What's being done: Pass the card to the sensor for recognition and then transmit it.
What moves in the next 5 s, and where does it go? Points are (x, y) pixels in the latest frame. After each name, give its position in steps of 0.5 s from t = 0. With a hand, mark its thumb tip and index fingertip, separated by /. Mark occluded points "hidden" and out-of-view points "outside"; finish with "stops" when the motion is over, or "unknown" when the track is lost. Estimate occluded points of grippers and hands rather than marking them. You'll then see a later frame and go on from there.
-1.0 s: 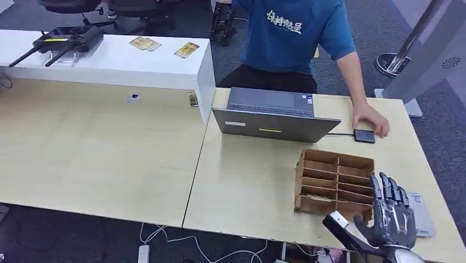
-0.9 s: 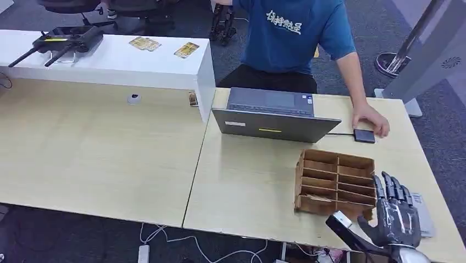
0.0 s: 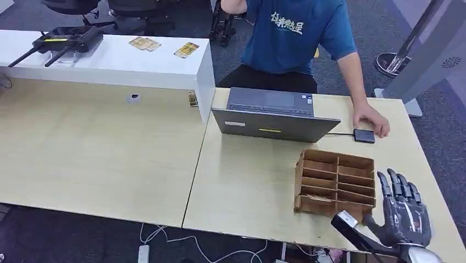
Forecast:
yellow printed card: (357, 203) (357, 203) (357, 203) (357, 203) (357, 203) (357, 202) (358, 201) (359, 200) (359, 197) (357, 187) (366, 180)
black robot hand: (366, 217)/(379, 173) (357, 222)/(371, 180) (354, 222)/(369, 181) (354, 221)/(370, 180) (355, 221)/(371, 180) (356, 219)/(370, 180) (359, 213)/(369, 186) (362, 208)/(368, 191) (363, 201)/(367, 192) (364, 192)/(367, 185) (374, 189)/(377, 182)

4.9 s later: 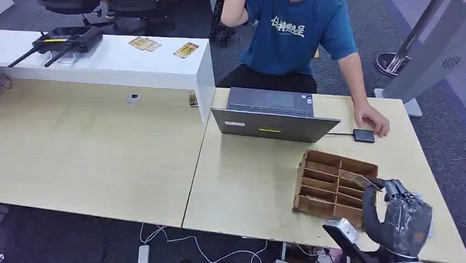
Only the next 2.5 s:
yellow printed card: (362, 181) (391, 176) (421, 172) (427, 171) (427, 171) (393, 106)
black robot hand: (370, 189)/(372, 182) (403, 189)/(407, 182) (436, 190)/(442, 182) (443, 190)/(449, 182) (443, 190)/(449, 182) (404, 116)/(410, 108)
human hand on the left: outside outside (315, 29)/(309, 36) (324, 52)/(315, 62) (322, 57)/(312, 69) (323, 41)/(315, 59)

